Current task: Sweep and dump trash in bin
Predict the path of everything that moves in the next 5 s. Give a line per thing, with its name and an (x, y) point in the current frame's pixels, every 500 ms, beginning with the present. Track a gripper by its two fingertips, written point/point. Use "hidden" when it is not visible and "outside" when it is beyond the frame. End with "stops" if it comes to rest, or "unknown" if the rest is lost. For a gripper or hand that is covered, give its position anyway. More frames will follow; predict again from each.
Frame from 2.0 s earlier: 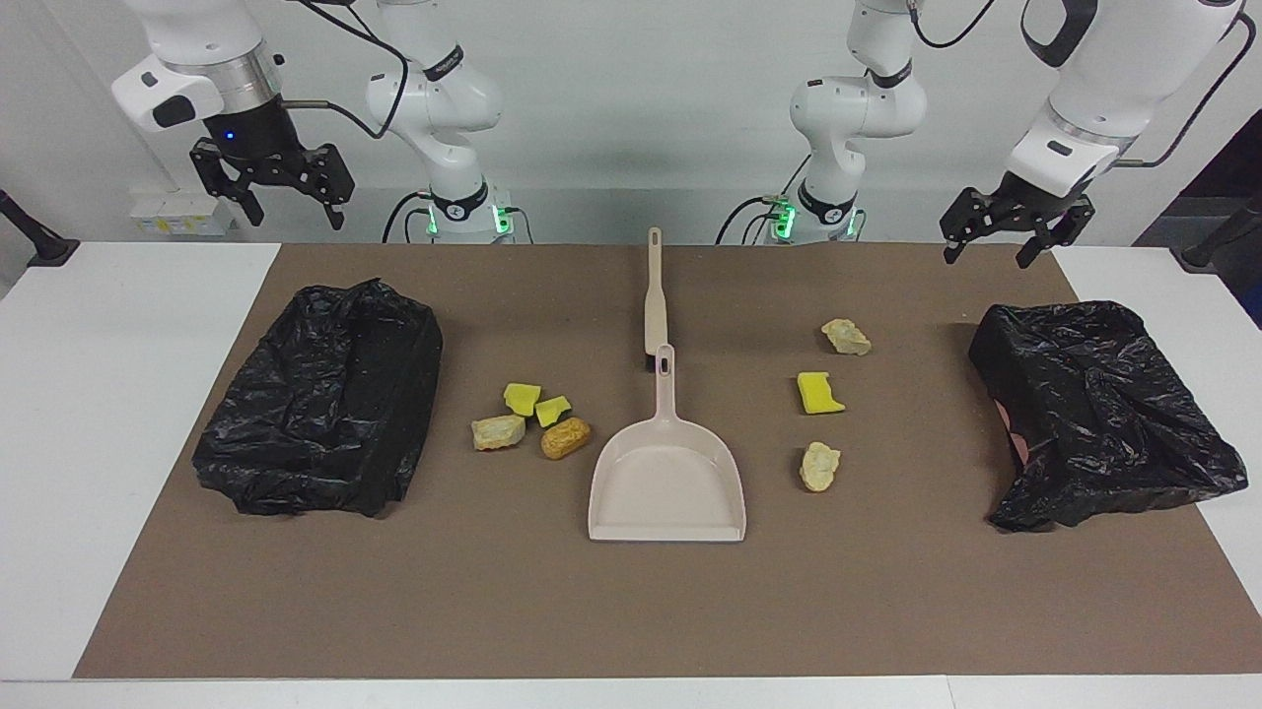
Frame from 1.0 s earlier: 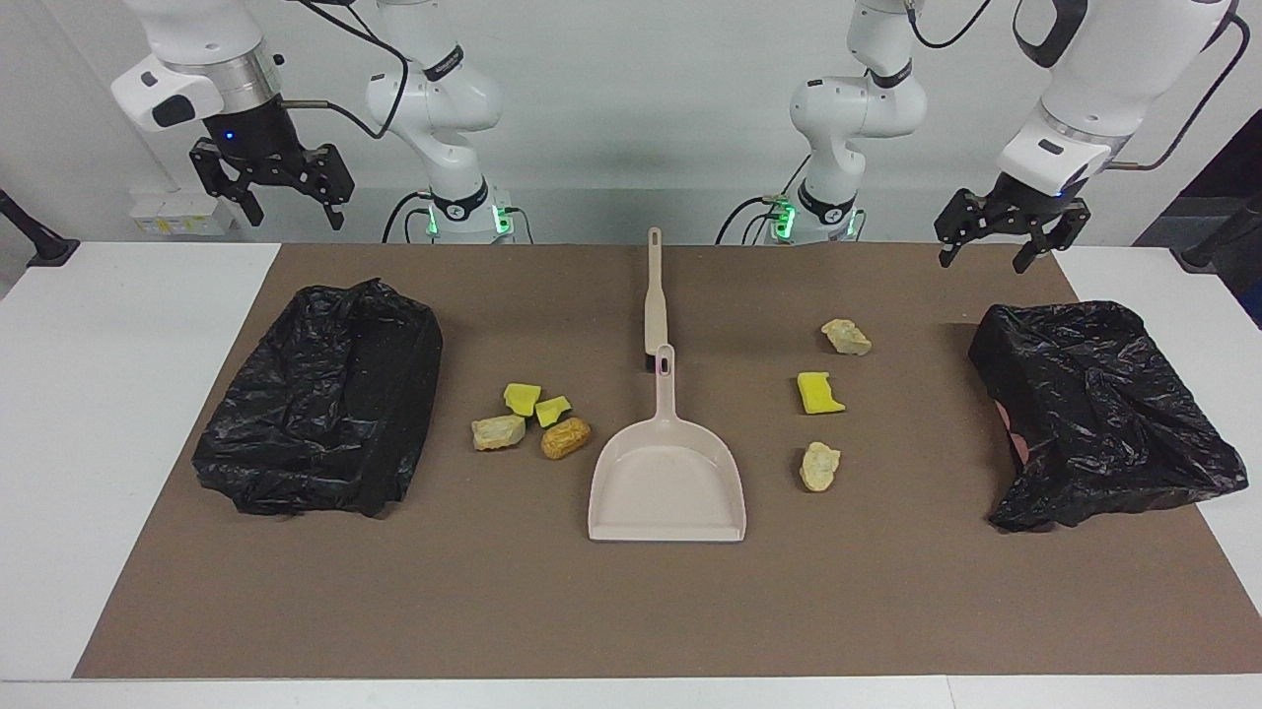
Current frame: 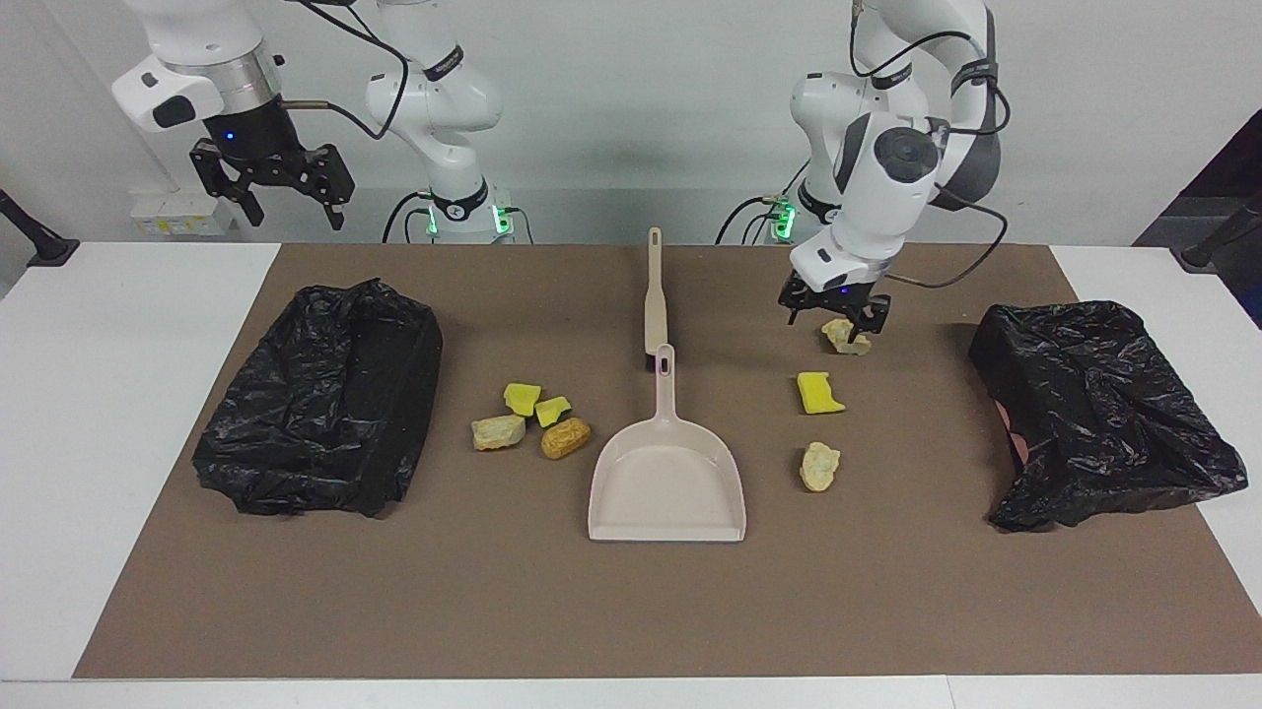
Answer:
beige hand brush: (655, 303) (655, 303) (655, 303) (655, 303) (655, 303) (655, 303) (656, 304) (667, 305) (715, 306) (812, 313) (857, 311)
robot's left gripper: (774, 327)/(826, 344) (685, 300)/(731, 316) (630, 265)/(675, 279) (633, 264)/(677, 277) (641, 269)/(672, 279) (644, 271)/(671, 279) (654, 275)/(666, 278) (678, 265)/(691, 266) (750, 269)/(763, 266) (823, 281)/(835, 276) (830, 263)/(841, 256)
robot's right gripper: (260, 221)/(335, 226) (261, 222)/(335, 226) (261, 222)/(335, 226) (262, 222)/(336, 226) (263, 219)/(337, 223) (264, 219)/(338, 222) (265, 217)/(339, 221) (300, 231)/(371, 231) (420, 322)/(485, 327) (565, 391)/(623, 400) (629, 400)/(684, 404)

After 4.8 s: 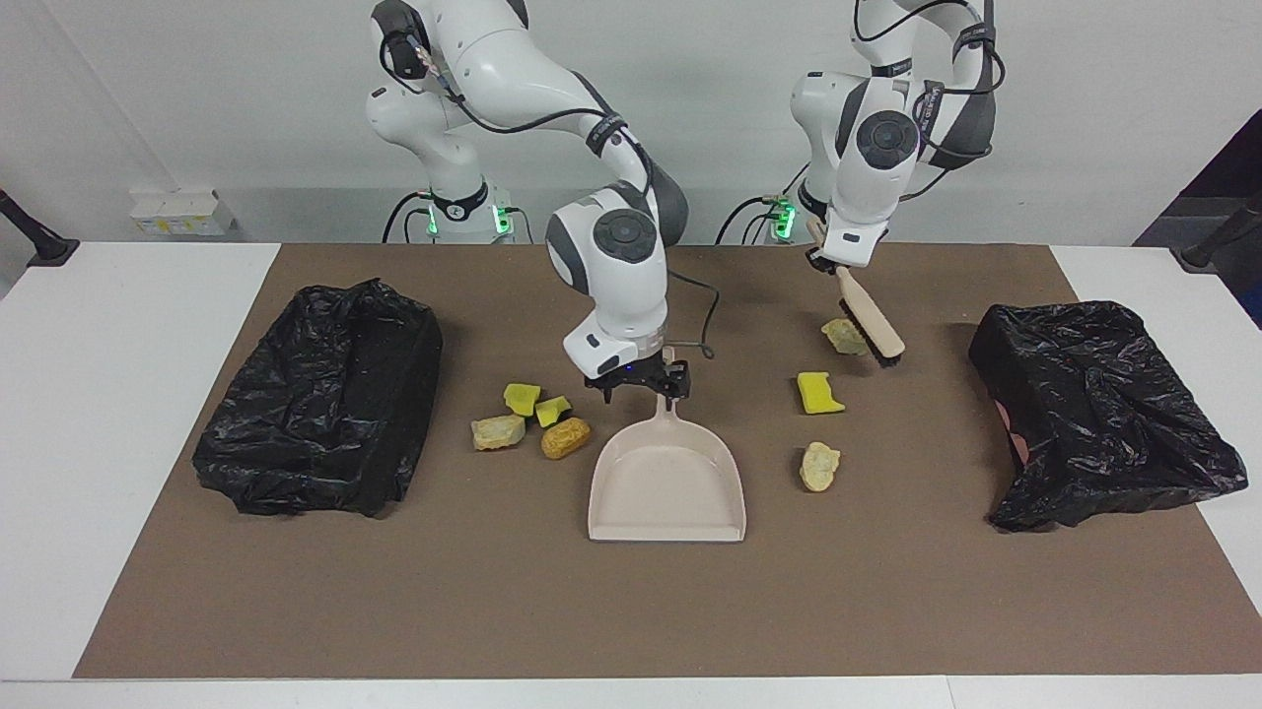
beige dustpan: (666, 471) (668, 471) (675, 470) (693, 465) (678, 421) (683, 388) (694, 381) stops
beige hand brush: (862, 309) (851, 314) (839, 325) (823, 347) (818, 350) (839, 369) (857, 419) (828, 432) (771, 390) (756, 355) (791, 337)
pale bread piece: (846, 337) (838, 344) (825, 354) (802, 370) (794, 371) (791, 373) (791, 374) (791, 373) (786, 363) (781, 354) (780, 354)
yellow sponge piece: (818, 392) (818, 392) (816, 396) (809, 406) (793, 411) (785, 414) (785, 414) (775, 401) (740, 370) (713, 351) (706, 348)
pale bread piece: (818, 467) (818, 467) (818, 467) (818, 467) (818, 467) (818, 467) (818, 467) (792, 445) (741, 404) (720, 384) (724, 381)
robot's left gripper: (831, 272)/(843, 266) (821, 273)/(832, 266) (808, 297)/(820, 291) (803, 311)/(817, 310) (807, 309)/(821, 309) (837, 329)/(852, 331) (862, 382)/(878, 385) (845, 395)/(860, 400) (768, 337)/(781, 341) (740, 313)/(752, 317) (799, 296)/(812, 297)
robot's right gripper: (611, 401)/(666, 407) (633, 397)/(688, 398) (649, 393)/(667, 392) (627, 391)/(643, 382) (590, 372)/(598, 357) (611, 361)/(617, 347) (619, 359)/(624, 345) stops

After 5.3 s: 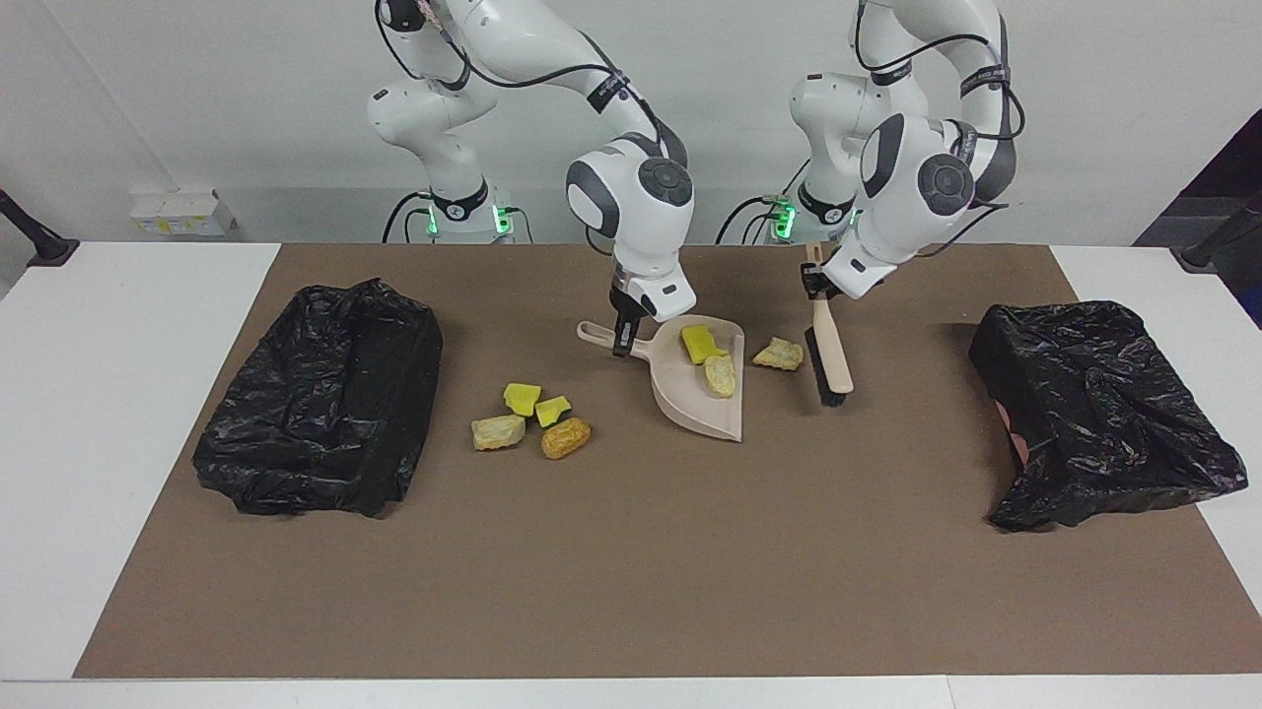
beige dustpan: (690, 372) (688, 366) (688, 366) (673, 370) (603, 362) (471, 335) (340, 324) (282, 320) (284, 317) (334, 303) (427, 331)
beige hand brush: (826, 337) (785, 329) (715, 321) (739, 329) (766, 336) (737, 320) (705, 302) stops
pale bread piece: (779, 354) (751, 358) (694, 364) (681, 370) (617, 365) (486, 339) (363, 328) (344, 337) (387, 358) stops
yellow sponge piece: (700, 343) (686, 338) (670, 341) (658, 344) (595, 332) (471, 301) (349, 290) (315, 301) (353, 325) hidden hidden
pale bread piece: (720, 374) (703, 371) (672, 380) (656, 385) (579, 379) (440, 353) (317, 345) (306, 360) (360, 386) stops
robot's left gripper: (827, 293)/(840, 292) (748, 293)/(761, 293) (699, 283)/(711, 284) (739, 301)/(751, 301) (760, 307)/(772, 307) (707, 279)/(720, 279) (689, 270)/(702, 268) (674, 276)/(720, 271) (743, 319)/(794, 320) (841, 326)/(899, 331) (901, 325)/(962, 326)
robot's right gripper: (617, 357)/(618, 343) (615, 356)/(616, 341) (614, 355)/(615, 341) (605, 359)/(607, 345) (534, 336)/(541, 321) (337, 296)/(349, 281) (180, 274)/(193, 259) (183, 288)/(190, 270) (179, 274)/(185, 255) (247, 234)/(261, 220) (405, 260)/(424, 253)

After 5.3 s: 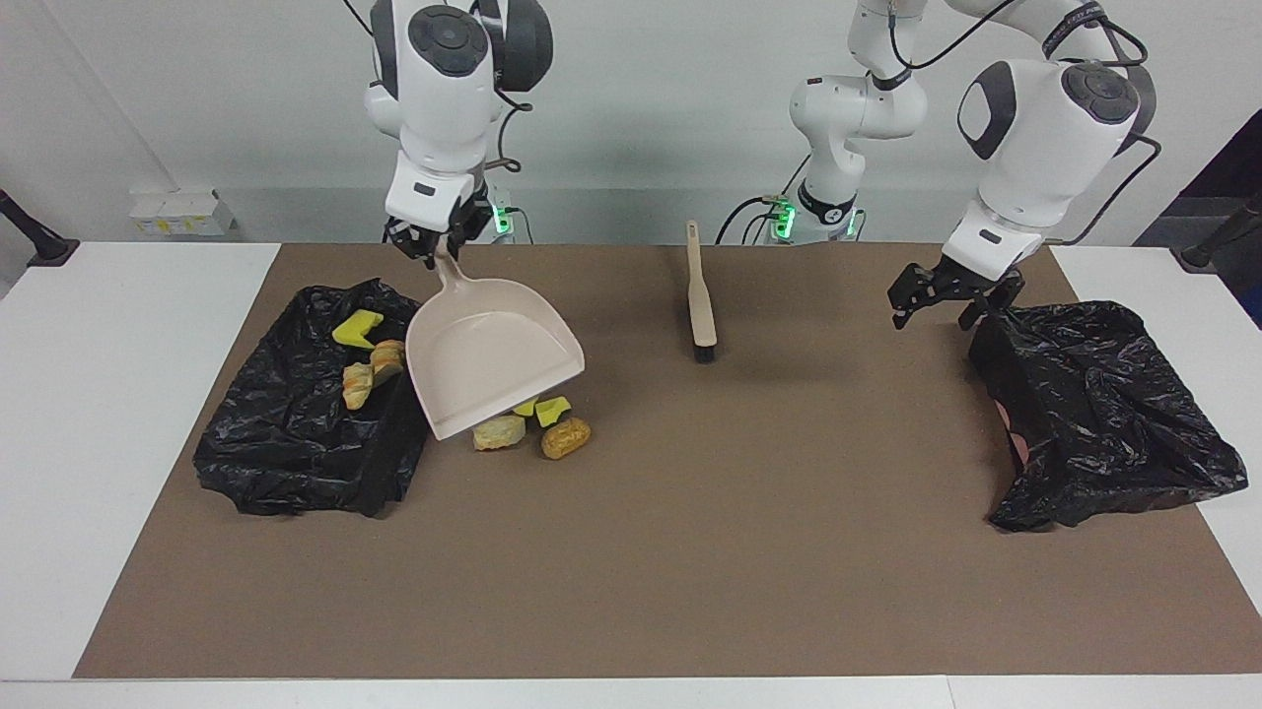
beige dustpan: (489, 349) (657, 461) (704, 484) (719, 489) (722, 490) (722, 490) (722, 490) (717, 491) (696, 492) (703, 500) (729, 487)
beige hand brush: (700, 299) hidden hidden hidden hidden (700, 299) (700, 299) (697, 299) (686, 299) (622, 301) (512, 352)
robot's left gripper: (923, 318)/(984, 319) (945, 268)/(1008, 270) (951, 259)/(1015, 260) (947, 261)/(1012, 263) (918, 287)/(984, 293) (842, 332)/(906, 346) (747, 373)/(804, 389) (686, 383)/(740, 395) (694, 395)/(720, 400) (720, 406)/(739, 412) (799, 408)/(814, 423)
robot's right gripper: (511, 300)/(532, 296) (652, 386)/(671, 386) (697, 409)/(716, 408) (690, 410)/(731, 407) (684, 349)/(738, 341) (669, 285)/(715, 276) (667, 263)/(712, 252) (675, 269)/(707, 261) (678, 268)/(690, 265) (608, 256)/(622, 253) (489, 308)/(504, 306)

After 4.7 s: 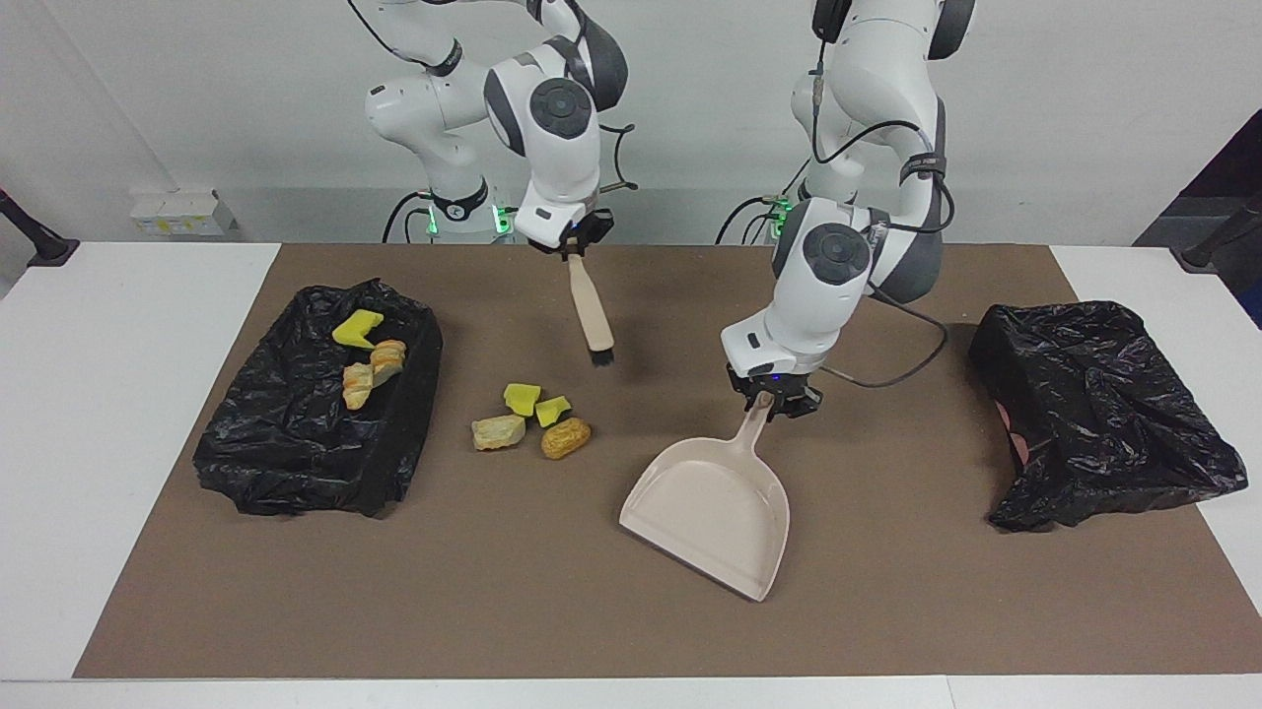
beige dustpan: (712, 504) (736, 470) (726, 429) (682, 406) (665, 400) (671, 402) (701, 415) (744, 431) (772, 430) (832, 408) (898, 386)
beige hand brush: (588, 301) (488, 374) (465, 412) (513, 413) (576, 405) (615, 381) (589, 329) (650, 308) (676, 319) (671, 317) (666, 315)
pale bread piece: (497, 431) (498, 431) (506, 428) (535, 420) (602, 408) (663, 407) (682, 422) (726, 441) (754, 438) (813, 417) (877, 397)
yellow sponge piece: (521, 398) (521, 398) (522, 395) (539, 387) (600, 378) (658, 371) (677, 379) (719, 393) (746, 390) (802, 369) (862, 347)
yellow sponge piece: (552, 410) (552, 410) (552, 410) (567, 407) (628, 399) (689, 401) (716, 415) (760, 431) (788, 428) (848, 407) (914, 386)
golden brown bread roll: (566, 437) (566, 437) (566, 437) (573, 437) (612, 437) (671, 441) (696, 459) (740, 479) (770, 477) (833, 457) (901, 438)
robot's left gripper: (748, 409)/(767, 418) (823, 407)/(835, 424) (810, 392)/(814, 410) (770, 372)/(775, 388) (749, 367)/(754, 383) (752, 371)/(757, 386) (796, 397)/(801, 413) (836, 402)/(842, 419) (862, 401)/(868, 419) (909, 391)/(915, 409) (1001, 355)/(1010, 374)
robot's right gripper: (567, 257)/(582, 254) (460, 338)/(476, 336) (455, 362)/(470, 362) (500, 369)/(515, 369) (575, 363)/(589, 362) (611, 346)/(626, 344) (570, 273)/(586, 271) (646, 266)/(660, 265) (666, 285)/(680, 285) (666, 285)/(680, 284) (659, 287)/(696, 285)

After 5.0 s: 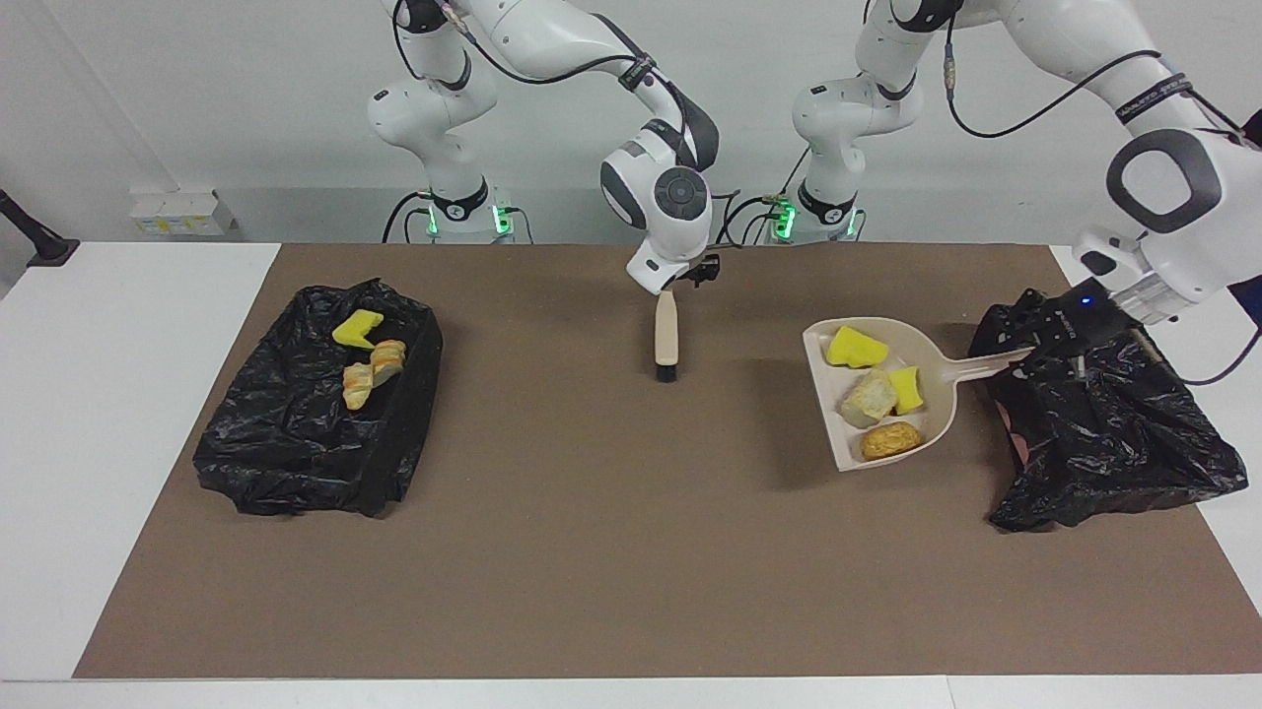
beige dustpan: (889, 388) (1020, 367) (1132, 349) (1203, 354) (1220, 353) (1169, 353) (1067, 359) (933, 384) (819, 420) (736, 447) (665, 467)
pale bread piece: (868, 398) (1001, 378) (1114, 361) (1087, 406) (1077, 408) stops
yellow sponge piece: (854, 349) (974, 330) (1077, 319) (1100, 357) (1085, 387) (1085, 388) hidden (1085, 388) stops
yellow sponge piece: (905, 388) (1035, 362) (1146, 339) (1173, 358) (1126, 391) hidden (1144, 384) stops
golden brown bread roll: (891, 439) (1036, 416) (1159, 392) (1152, 425) (1108, 467) stops
robot's left gripper: (993, 358)/(1002, 377) (1130, 309)/(1145, 326) (1234, 271)/(1254, 286) outside outside outside (1197, 283)/(1212, 301) (1020, 306)/(1035, 323) (876, 328)/(894, 341) (773, 358)/(793, 367) (679, 374)/(698, 379)
robot's right gripper: (659, 287)/(693, 285) (647, 319)/(697, 317) (527, 371)/(584, 374) (457, 357)/(519, 358) (337, 301)/(406, 305) (258, 219)/(330, 221) (268, 220)/(340, 221) stops

